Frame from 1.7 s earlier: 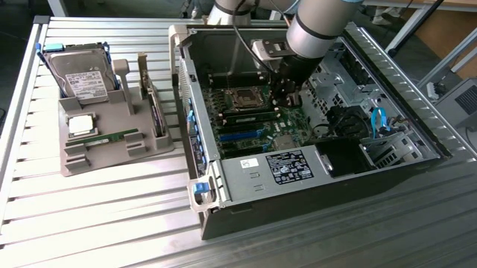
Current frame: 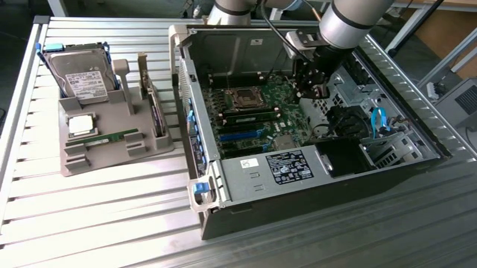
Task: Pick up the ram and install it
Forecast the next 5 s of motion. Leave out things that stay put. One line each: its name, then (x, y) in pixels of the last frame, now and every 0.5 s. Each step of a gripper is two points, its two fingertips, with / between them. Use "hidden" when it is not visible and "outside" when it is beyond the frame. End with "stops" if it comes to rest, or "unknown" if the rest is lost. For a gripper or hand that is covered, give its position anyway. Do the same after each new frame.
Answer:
gripper: (294, 97)/(294, 97) (295, 97)/(295, 97) (296, 97)/(296, 97) (297, 98)/(297, 98) (298, 98)/(298, 98) (299, 98)/(299, 98) (300, 99)/(300, 99) (300, 99)/(300, 99) stops

